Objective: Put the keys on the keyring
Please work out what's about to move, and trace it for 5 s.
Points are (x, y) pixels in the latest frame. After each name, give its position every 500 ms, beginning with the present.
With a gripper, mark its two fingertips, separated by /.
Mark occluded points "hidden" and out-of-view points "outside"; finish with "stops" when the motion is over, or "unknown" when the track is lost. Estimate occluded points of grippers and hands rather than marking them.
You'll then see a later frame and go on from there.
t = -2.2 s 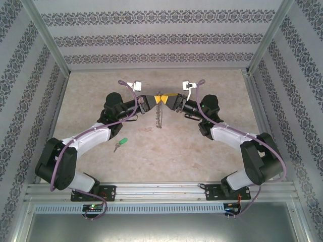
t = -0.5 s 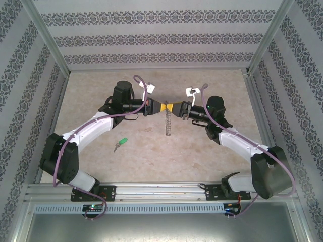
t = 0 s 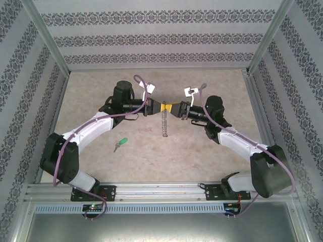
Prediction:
large metal keyring with small rings: (165, 119) (164, 120) (164, 120) (165, 119) (167, 113) (161, 111) (159, 107) (157, 110) (157, 109) (157, 107) (155, 111)
robot's left gripper: (166, 107)/(166, 107) (166, 107)/(166, 107) (166, 106)/(166, 106) (164, 105)/(166, 106) (155, 95)/(158, 97) stops
robot's right gripper: (166, 106)/(168, 105) (169, 104)/(170, 104) (166, 106)/(167, 106) (167, 105)/(167, 105) (168, 100)/(168, 100) (164, 96)/(164, 96) (162, 94)/(162, 94) (160, 94)/(160, 94) (160, 94)/(160, 94) (159, 95)/(159, 95) (158, 96)/(158, 96)

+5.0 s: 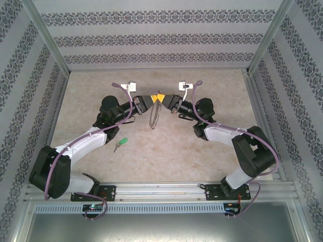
large metal keyring with small rings: (155, 111) (156, 110) (159, 113) (159, 116) (152, 114) (142, 104) (130, 95) (119, 92) (119, 91) (120, 91) (124, 93)
key with green tag: (121, 144) (121, 144) (121, 144) (121, 144) (121, 144) (121, 144) (121, 144) (121, 144) hidden (124, 143) (136, 140)
robot's left gripper: (156, 97)/(157, 97) (156, 96)/(156, 96) (158, 100)/(158, 100) (157, 102)/(157, 102) (148, 102)/(148, 102) (138, 94)/(138, 94) (118, 81)/(118, 81) (111, 78)/(111, 78) (112, 79)/(112, 79) (112, 78)/(113, 78) (115, 77)/(115, 77)
robot's right gripper: (158, 96)/(158, 96) (158, 95)/(158, 95) (165, 94)/(166, 93) (169, 101)/(170, 100) (166, 112)/(168, 111) (144, 138)/(148, 135) (125, 144)/(129, 140) (120, 149)/(123, 144) (117, 148)/(119, 143) (118, 145)/(119, 144) (145, 138)/(145, 138)

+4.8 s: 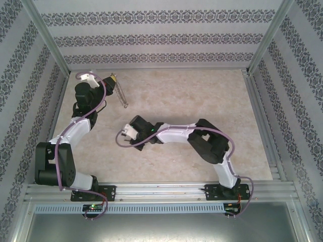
large metal keyring with small rings: (120, 91) (130, 95) (139, 100) (147, 103) (148, 104) (147, 106) (147, 107) (148, 107) (149, 108) (152, 113) (151, 113)
key with green tag: (131, 140) (143, 139) (155, 138) (165, 137) (165, 137) (165, 137) (166, 135) (168, 134) (172, 130) (180, 124) (178, 131)
robot's left gripper: (113, 77)/(113, 77) (122, 80)/(122, 80) (141, 91)/(142, 90) (144, 92)/(144, 92) (144, 92)/(144, 92) (145, 93)/(145, 93) (145, 93)/(145, 93) (145, 93)/(145, 93) (146, 95)/(146, 95) (149, 100)/(149, 100) (150, 101)/(150, 101)
robot's right gripper: (132, 142)/(133, 142) (160, 134)/(160, 134) (168, 132)/(168, 132) (168, 134)/(170, 133) (169, 133)/(170, 133) (168, 133)/(169, 132) (167, 133)/(168, 132) (167, 132)/(167, 132) (174, 126)/(175, 126) (181, 119)/(182, 119) (181, 128)/(181, 128)

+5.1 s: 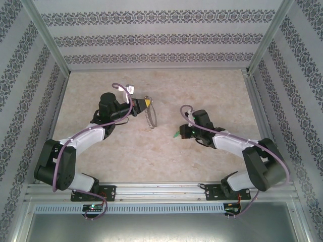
large metal keyring with small rings: (151, 112) (150, 113) (151, 114) (151, 114) (151, 114) (150, 116) (158, 124) (165, 128) (167, 129) (165, 123) (166, 124)
key with green tag: (177, 134) (175, 134) (173, 134) (173, 133) (172, 132) (179, 126) (180, 120) (179, 118) (176, 117) (172, 119) (169, 119)
robot's left gripper: (150, 101)/(150, 101) (150, 102)/(150, 102) (150, 102)/(150, 102) (149, 103)/(149, 103) (149, 103)/(149, 103) (149, 104)/(149, 104) (156, 112)/(156, 112) (163, 116)/(163, 116) stops
robot's right gripper: (180, 129)/(181, 129) (178, 132)/(178, 132) (177, 131)/(179, 131) (177, 132)/(178, 131) (177, 130)/(177, 130) (180, 123)/(181, 123) (182, 116)/(182, 116) (182, 112)/(182, 112) (177, 114)/(177, 114) (173, 117)/(173, 117) (171, 116)/(171, 116)

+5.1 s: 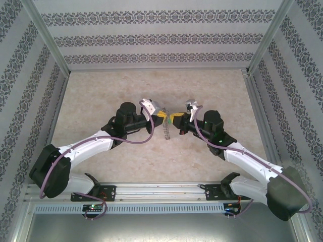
robot's left gripper: (166, 116)/(166, 116) (167, 117)/(167, 117) (166, 116)/(166, 116) (166, 116)/(166, 116) (166, 116)/(166, 116) (166, 115)/(166, 115) (167, 115)/(167, 115) (166, 114)/(166, 114) (166, 114)/(166, 114) (162, 103)/(167, 110) (163, 101)/(166, 107)
robot's right gripper: (171, 116)/(171, 116) (169, 114)/(169, 114) (170, 113)/(170, 113) (172, 114)/(172, 114) (171, 116)/(174, 114) (175, 113)/(179, 111) (169, 115)/(172, 112) (168, 114)/(168, 114) (169, 114)/(169, 114) (170, 111)/(170, 111) (171, 105)/(171, 105)

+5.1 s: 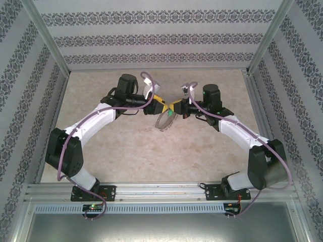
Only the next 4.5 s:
robot's right gripper: (170, 105)/(170, 105) (170, 107)/(170, 107) (169, 107)/(170, 107) (169, 106)/(169, 106) (170, 106)/(172, 104) (176, 109)/(179, 107) (170, 113)/(173, 111) (168, 114)/(170, 112) (167, 113)/(167, 113) (165, 115)/(165, 115)

